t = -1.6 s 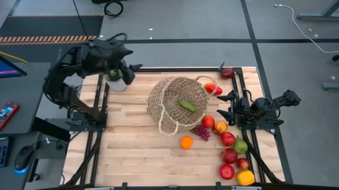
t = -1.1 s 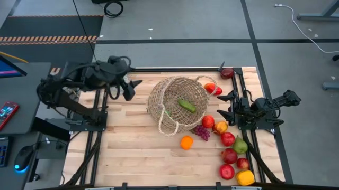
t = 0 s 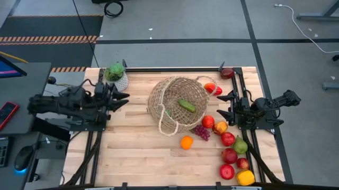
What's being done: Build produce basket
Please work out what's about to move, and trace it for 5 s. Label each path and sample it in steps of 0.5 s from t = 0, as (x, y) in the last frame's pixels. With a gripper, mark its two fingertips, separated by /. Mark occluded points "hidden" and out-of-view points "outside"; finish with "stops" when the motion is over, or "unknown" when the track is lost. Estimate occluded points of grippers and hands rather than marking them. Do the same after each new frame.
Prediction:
robot's left gripper: (130, 95)/(129, 100) (124, 101)/(122, 104) (127, 112)/(126, 113) (127, 113)/(125, 115) (132, 117)/(131, 118) (134, 121)/(133, 122) stops
robot's right gripper: (217, 110)/(217, 97) (217, 110)/(217, 97) (217, 110)/(217, 97) (217, 110)/(217, 97) (217, 110)/(217, 97) (217, 110)/(217, 97) (217, 110)/(217, 97) (220, 104)/(218, 94) (221, 101)/(217, 94) (228, 106)/(219, 99) (225, 124)/(220, 112)

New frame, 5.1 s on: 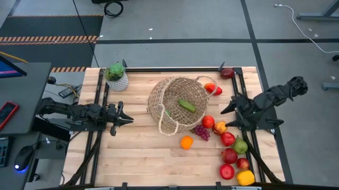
red-yellow pomegranate: (220, 128) (220, 128) (220, 128) hidden hidden hidden hidden hidden (215, 134) (215, 121) (214, 108)
red apple: (228, 139) (228, 139) (228, 140) (228, 142) (227, 144) stops
red apple: (227, 172) (227, 172) (227, 172) (227, 174) (227, 175) (227, 177) stops
robot's right gripper: (225, 126)/(220, 115) (225, 134)/(221, 121) (224, 135)/(220, 122) (224, 132)/(221, 120) (224, 135)/(219, 124) (224, 136)/(219, 125) (224, 136)/(219, 125) (223, 136)/(218, 124) (220, 141)/(213, 128) (218, 134)/(207, 118) (224, 120)/(212, 102)

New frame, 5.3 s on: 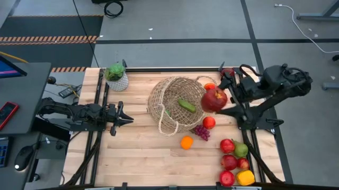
red-yellow pomegranate: (214, 100) (206, 81) (205, 79) (204, 76) (201, 73) (197, 81) (199, 78) (192, 85) (185, 92) (181, 97) (181, 100)
robot's right gripper: (215, 113)/(207, 95) (204, 86)/(207, 70) (205, 81)/(205, 72) (205, 79)/(205, 69) (200, 78)/(205, 62) (196, 89)/(197, 83) (202, 81)/(196, 84) (198, 85)/(193, 87) (188, 95)/(187, 93) (180, 105)/(184, 99) (180, 111)/(186, 102)

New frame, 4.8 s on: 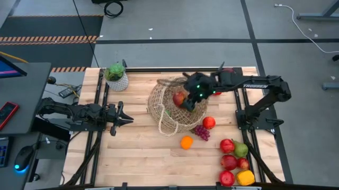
red-yellow pomegranate: (180, 99) (181, 103) hidden hidden (180, 118) stops
robot's right gripper: (180, 108)/(185, 100) (181, 110)/(187, 100) (180, 112)/(183, 101) (181, 117)/(182, 105) (182, 118)/(181, 104) (182, 111)/(183, 96) (194, 120)/(191, 103) (216, 114)/(216, 98) (219, 83)/(223, 72) (207, 64)/(216, 59) (210, 71)/(220, 67)

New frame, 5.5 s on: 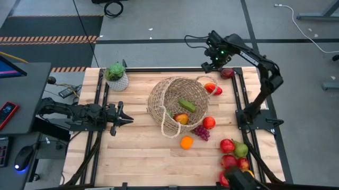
red-orange mango: (213, 89) (213, 89) (213, 89) (213, 89) (213, 89) (213, 89) (213, 89) (210, 73) (201, 61) (191, 49) (186, 52)
robot's right gripper: (205, 73)/(214, 69) (208, 81)/(217, 76) (211, 88)/(218, 81) (210, 91)/(217, 83) (209, 92)/(215, 84) (209, 90)/(213, 84) (209, 89)/(214, 83) (205, 74)/(210, 68) (197, 50)/(203, 43) (188, 41)/(194, 34) (186, 49)/(181, 46)

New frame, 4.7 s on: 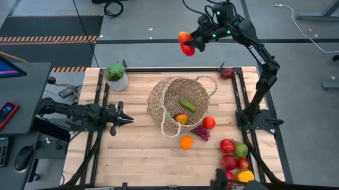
red-orange mango: (186, 44) (190, 60) (181, 69) (172, 84) (175, 88) (179, 87) (182, 93) (184, 99) (186, 104) (186, 107) (186, 108)
robot's right gripper: (183, 44)/(186, 38) (194, 58)/(184, 56) (184, 69)/(175, 65) (170, 88)/(166, 77) (175, 95)/(170, 83) (180, 90)/(175, 81) (182, 90)/(179, 78) (182, 97)/(182, 87) (183, 110)/(184, 102) (182, 111)/(181, 101) (184, 112)/(181, 102)

